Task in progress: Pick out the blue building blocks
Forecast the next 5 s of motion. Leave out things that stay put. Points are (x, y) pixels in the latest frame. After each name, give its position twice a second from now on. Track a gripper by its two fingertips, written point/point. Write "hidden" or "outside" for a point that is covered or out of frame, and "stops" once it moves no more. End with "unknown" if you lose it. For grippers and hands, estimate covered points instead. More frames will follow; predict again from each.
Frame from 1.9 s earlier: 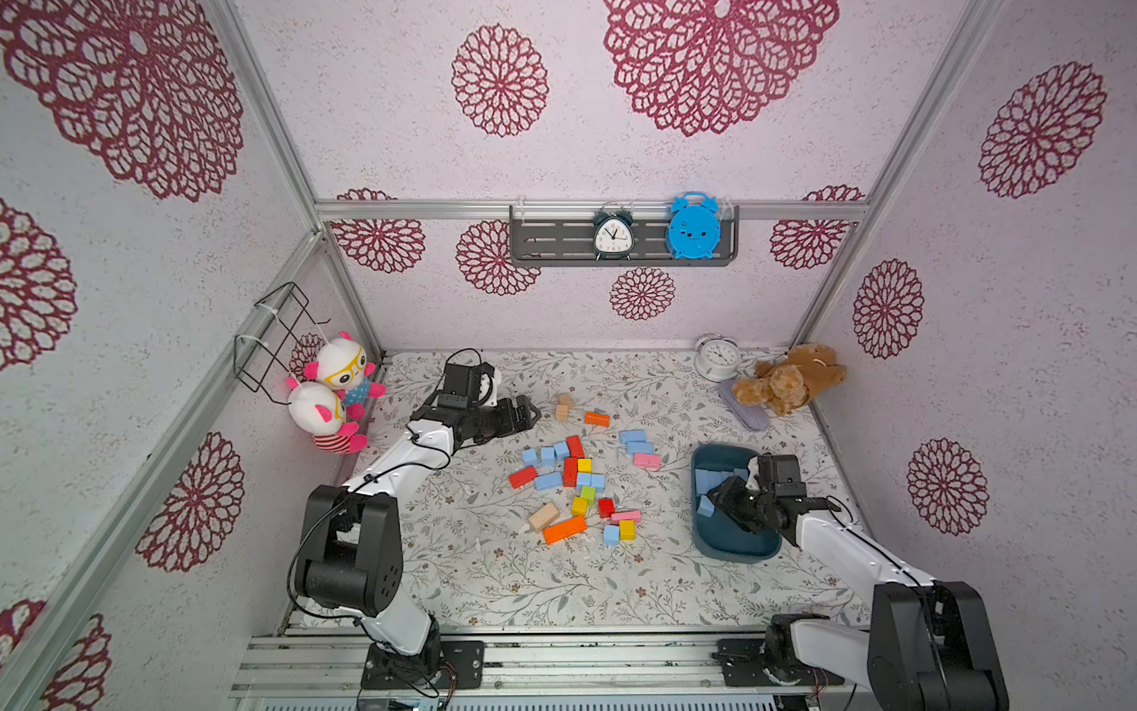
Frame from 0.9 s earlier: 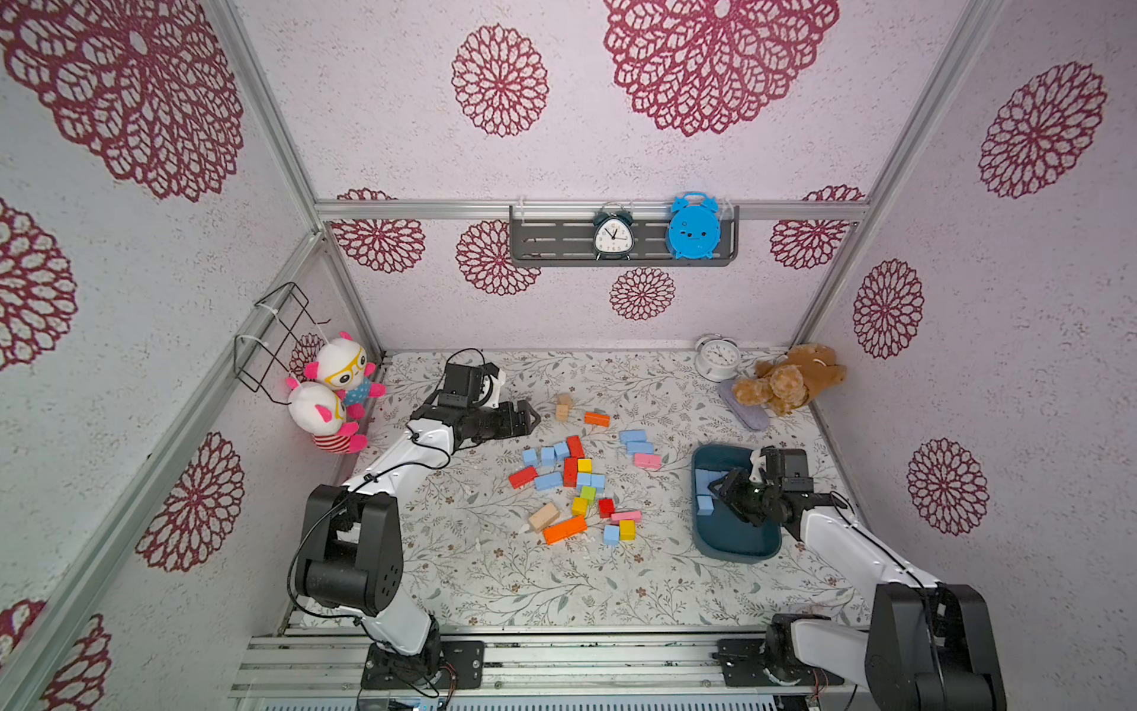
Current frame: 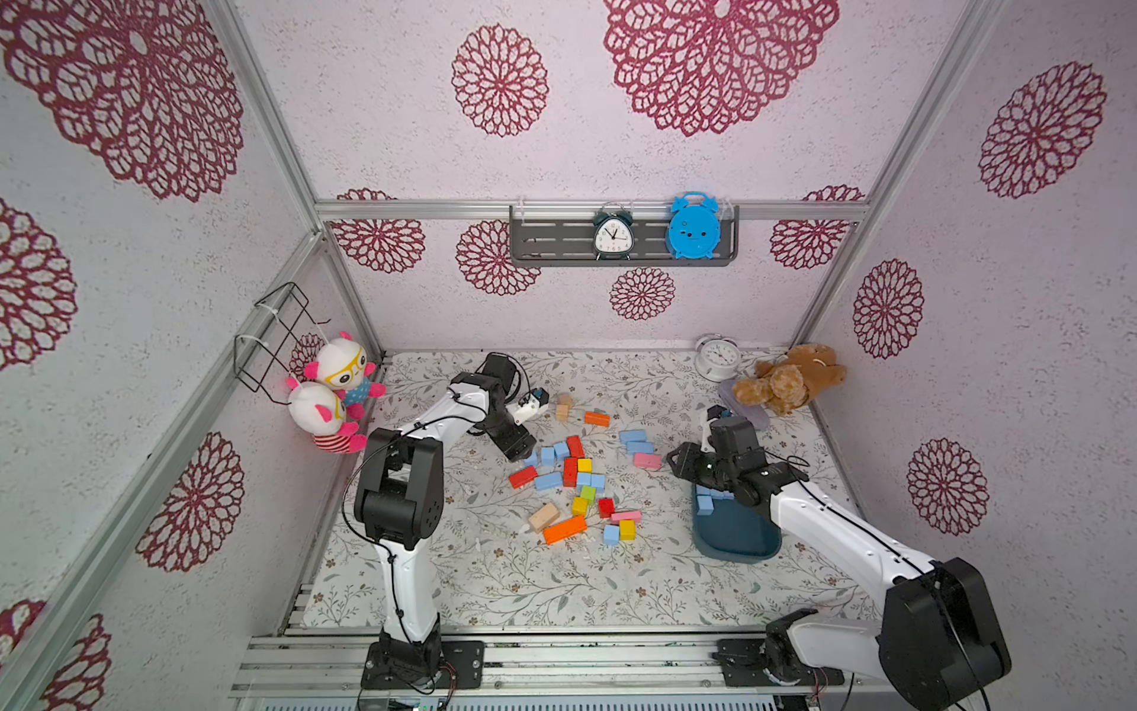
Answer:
light blue rectangular block: (529, 457) (529, 457) (530, 457) (533, 455) (545, 443) (565, 420) (575, 419) (578, 423) (599, 426) (689, 451) (729, 507)
robot's left gripper: (506, 433)/(527, 456) (512, 440)/(529, 462) (516, 444)/(530, 463) (522, 447)/(531, 461) (532, 447)/(538, 456) (563, 410)/(565, 422) (574, 415)/(575, 428) (577, 416)/(578, 429) (575, 399)/(581, 432) (534, 387)/(559, 403) (528, 413)/(555, 423)
robot's right gripper: (667, 457)/(681, 463) (661, 456)/(674, 461) (655, 462)/(667, 466) (653, 463)/(665, 466) (643, 458)/(659, 464) (603, 429)/(617, 440) (581, 415)/(592, 427) (578, 414)/(587, 423) (584, 417)/(592, 423) (698, 441)/(711, 445) (722, 506)/(736, 509)

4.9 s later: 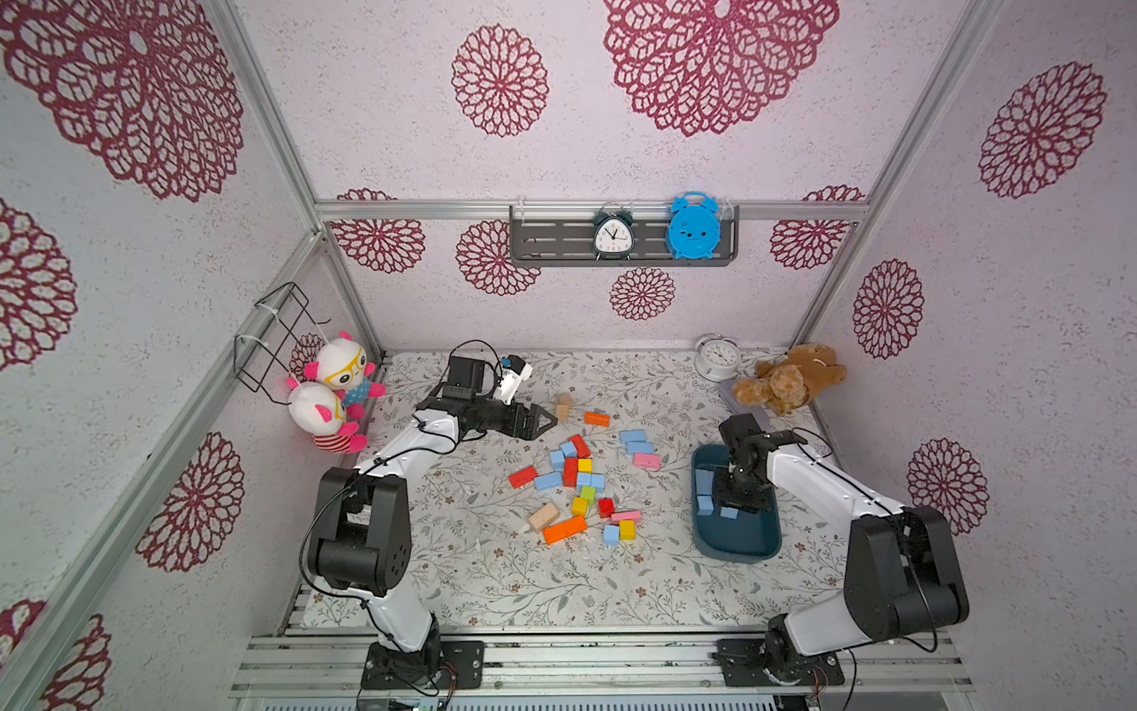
light blue rectangular block: (633, 435) (633, 435) (633, 435) (633, 435) (633, 435) (633, 435) (633, 435) (634, 437) (638, 437) (645, 436) (683, 432)
robot's left gripper: (529, 413)/(556, 422) (525, 413)/(554, 424) (525, 411)/(553, 423) (525, 412)/(553, 424) (525, 412)/(553, 424) (499, 409)/(531, 411) (452, 427)/(488, 424) (421, 430)/(459, 426) (423, 433)/(460, 429) (427, 432)/(463, 428) (492, 401)/(526, 409)
robot's right gripper: (722, 503)/(736, 507) (716, 495)/(730, 498) (716, 496)/(740, 504) (712, 499)/(734, 513) (706, 494)/(726, 509) (706, 465)/(728, 476) (644, 433)/(671, 431) (619, 434)/(640, 420) (627, 436)/(644, 426) (639, 430)/(650, 426) (666, 424)/(678, 422)

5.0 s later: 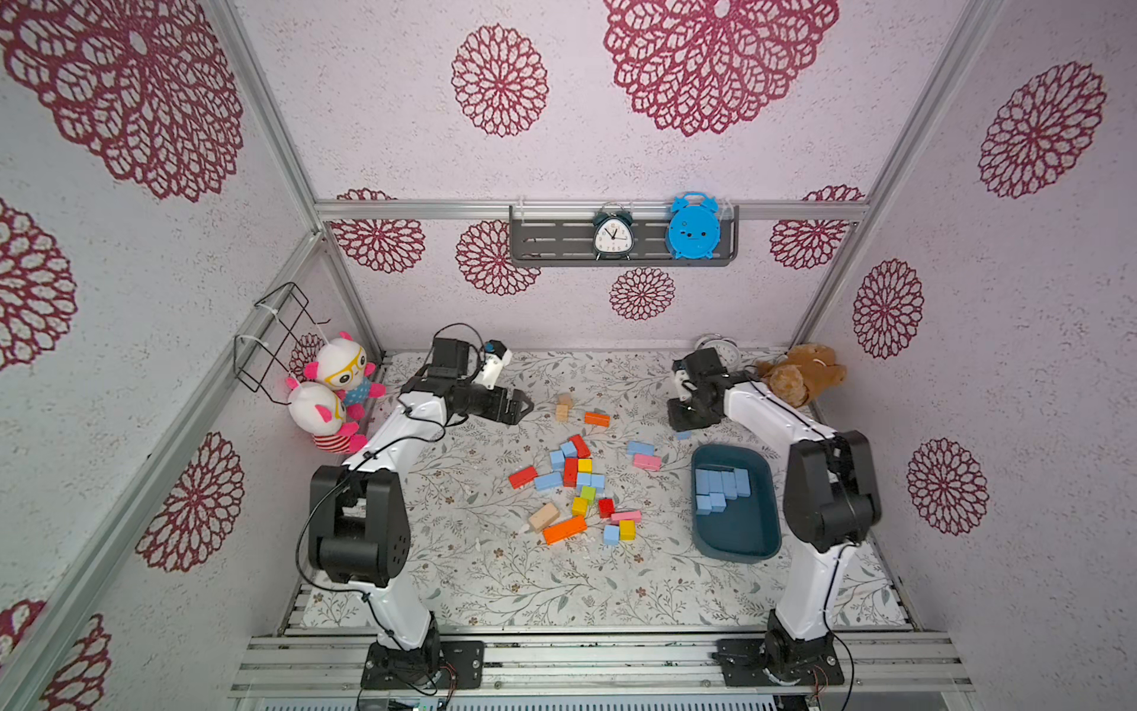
light blue rectangular block: (686, 432) (751, 480) (751, 508) (745, 518) stops
robot's left gripper: (499, 398)/(533, 407) (607, 396)/(634, 413) (635, 413)/(663, 430) (633, 413)/(662, 429) (624, 408)/(653, 423) (574, 410)/(604, 418) (573, 409)/(603, 416) (573, 408)/(603, 415) (573, 408)/(604, 415) (573, 408)/(604, 415) (555, 418)/(586, 422)
robot's right gripper: (673, 422)/(685, 420) (744, 466)/(758, 470) (744, 496)/(758, 501) (736, 510)/(749, 515) (731, 500)/(753, 508) (735, 502)/(755, 511) (733, 509)/(746, 515) (742, 506)/(760, 511) (731, 520)/(739, 524) (739, 521)/(749, 525) (725, 479)/(747, 484)

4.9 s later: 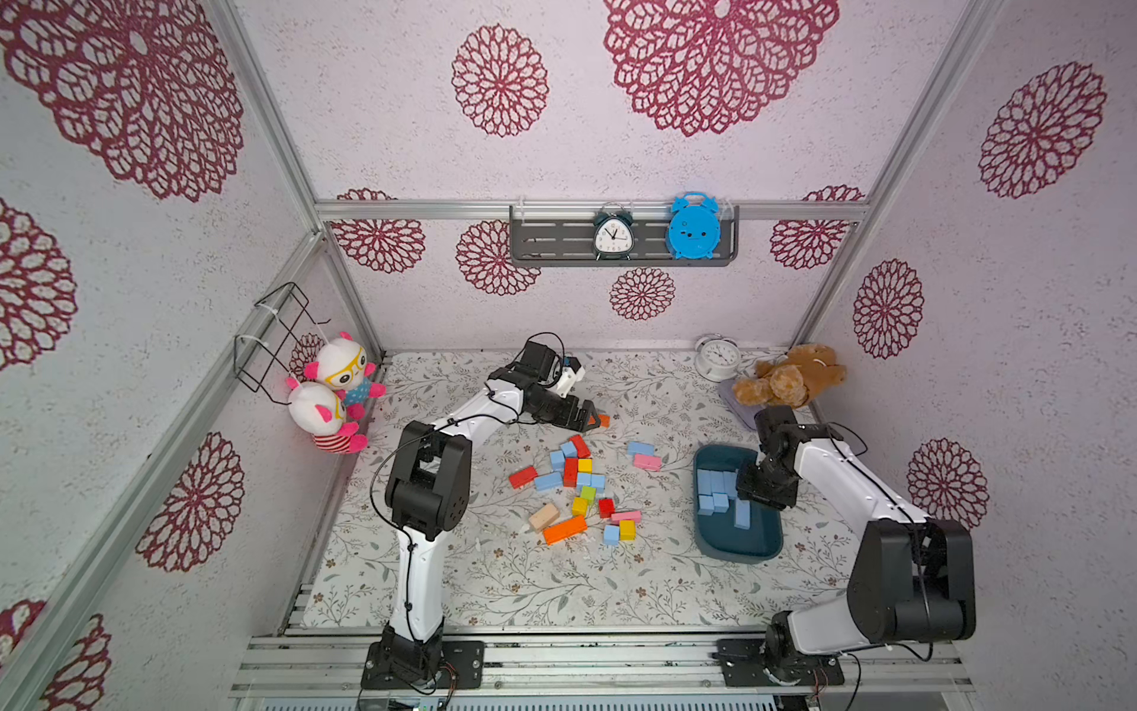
light blue rectangular block: (640, 448) (640, 448) (640, 448) (644, 448) (652, 448) (684, 445) (718, 486) (735, 513) stops
robot's left gripper: (566, 417)/(597, 423) (490, 428)/(521, 419) (469, 426)/(500, 416) (468, 425)/(499, 415) (469, 424)/(499, 413) (511, 433)/(541, 429) (537, 447)/(567, 447) stops
robot's right gripper: (740, 497)/(760, 504) (669, 449)/(693, 443) (631, 443)/(652, 431) (626, 452)/(645, 440) (642, 445)/(654, 440) (665, 437)/(677, 435) (734, 486)/(748, 489) (730, 503)/(744, 507) stops

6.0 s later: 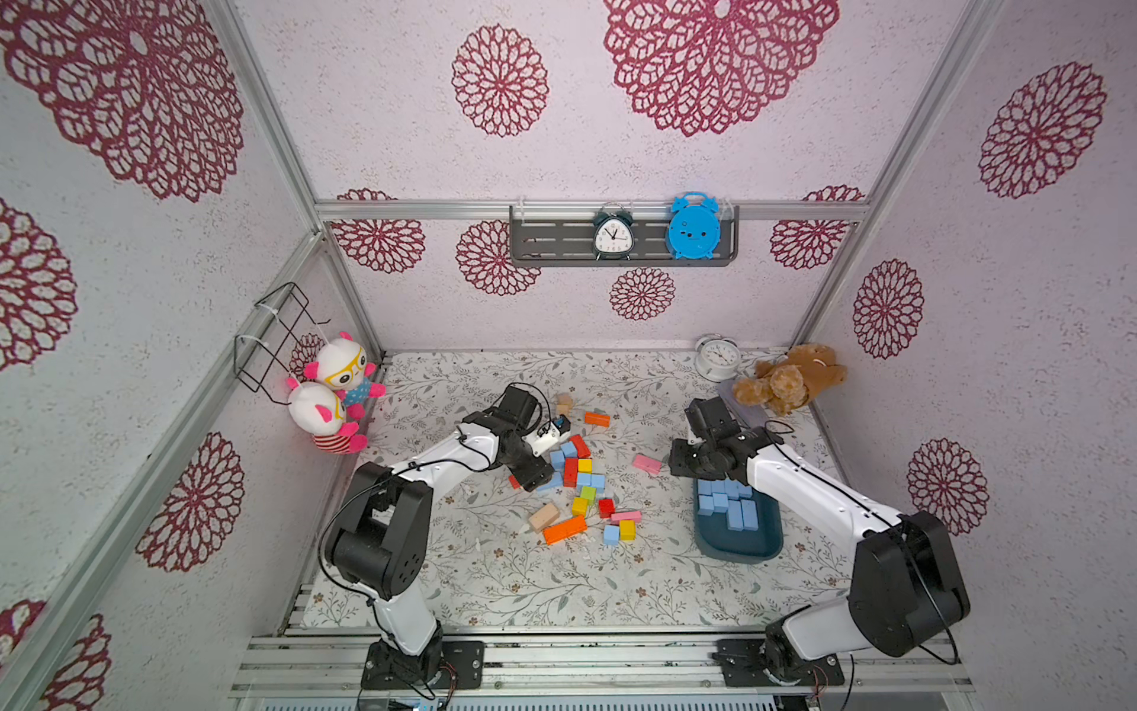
robot's left gripper: (529, 456)/(547, 480) (537, 458)/(549, 483) (541, 458)/(551, 482) (539, 465)/(550, 491) (541, 469)/(549, 487) (554, 432)/(564, 448) (596, 386)/(606, 405) (631, 388)/(637, 408) (636, 391)/(641, 412) (598, 405)/(610, 428) (538, 457)/(550, 479)
robot's right gripper: (670, 461)/(688, 464) (673, 471)/(692, 475) (673, 468)/(690, 472) (675, 467)/(692, 471) (677, 462)/(695, 466) (689, 426)/(709, 429) (685, 422)/(706, 421) (667, 422)/(685, 415) (656, 418)/(671, 404) (662, 424)/(680, 416) (667, 438)/(686, 433)

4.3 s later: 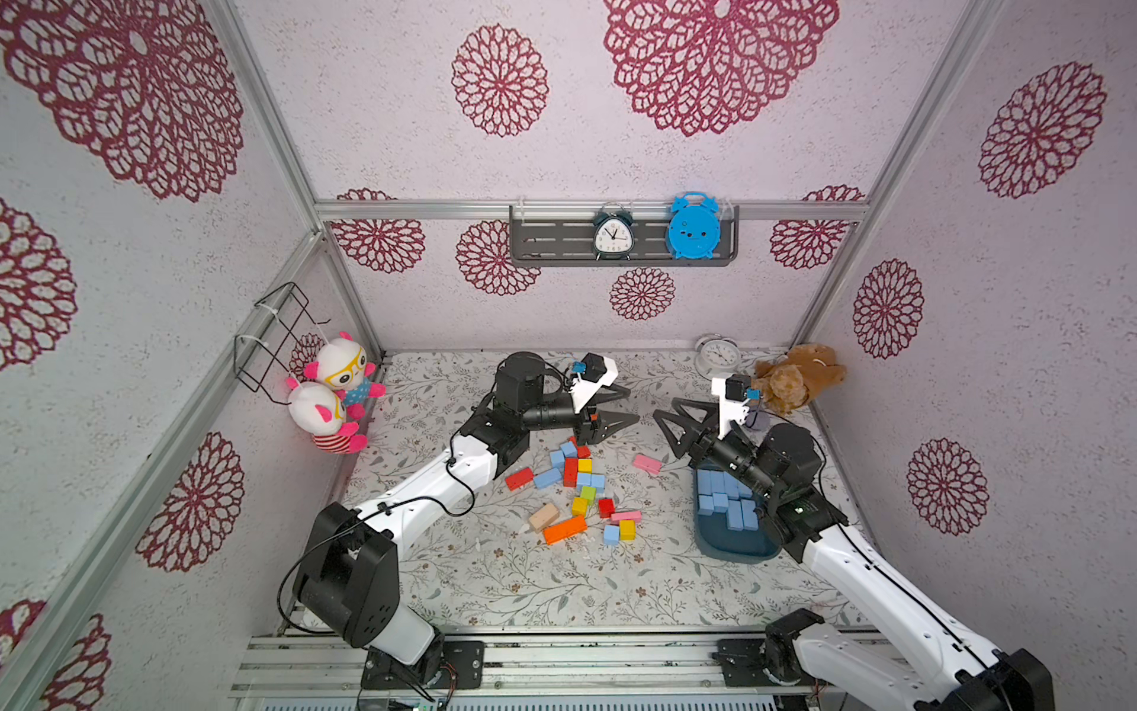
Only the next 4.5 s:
light blue rectangular block: (547, 476) (547, 476) (547, 476) (547, 476) (553, 466) (566, 443) (597, 413) (615, 410) (627, 408) (631, 412)
robot's left gripper: (628, 392)/(637, 417) (549, 444)/(562, 464) (532, 464)/(545, 486) (541, 471)/(547, 483) (540, 471)/(546, 482) (555, 446)/(563, 455) (588, 409)/(598, 416) (602, 416)/(613, 420) (619, 417)/(630, 421) (624, 420)/(634, 424)
robot's right gripper: (655, 412)/(672, 401) (665, 439)/(684, 433) (667, 442)/(685, 437) (667, 445)/(687, 440) (667, 445)/(687, 440) (663, 443)/(682, 440) (659, 441)/(678, 444) (655, 434)/(670, 444) (659, 427)/(672, 441) (644, 409)/(653, 422)

